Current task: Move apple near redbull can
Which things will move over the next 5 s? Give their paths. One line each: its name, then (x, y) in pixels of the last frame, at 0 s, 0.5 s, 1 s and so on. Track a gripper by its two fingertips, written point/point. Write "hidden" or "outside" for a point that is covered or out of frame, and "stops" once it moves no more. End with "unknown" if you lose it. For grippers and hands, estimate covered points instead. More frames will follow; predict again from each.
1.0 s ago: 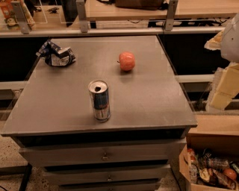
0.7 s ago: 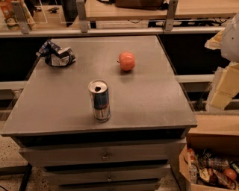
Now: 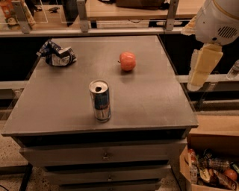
red apple: (127, 62) (127, 62) (127, 62) (127, 62) (127, 62) (127, 62) (127, 62) (128, 63) (128, 63) (133, 61) (140, 61)
robot gripper with yellow fingers: (192, 89)/(182, 32) (172, 76)/(161, 25) (155, 73)/(146, 26) (139, 76)/(134, 32) (124, 78)/(123, 38) (124, 81)/(123, 42) (124, 80)/(125, 47) (125, 77)/(126, 51) (126, 74)/(127, 56) (130, 72)/(130, 53) (136, 70)/(136, 54)

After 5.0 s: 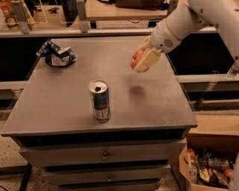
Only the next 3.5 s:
red apple: (140, 61) (139, 70) (138, 76) (135, 83) (132, 88) (130, 89) (129, 88) (128, 88)
robot gripper with yellow fingers: (136, 70)/(136, 54) (136, 79)/(135, 62) (135, 84)/(134, 67) (133, 91)/(131, 73) (131, 97)/(127, 78) (129, 98)/(125, 79) (127, 97)/(124, 78) (126, 97)/(123, 78)

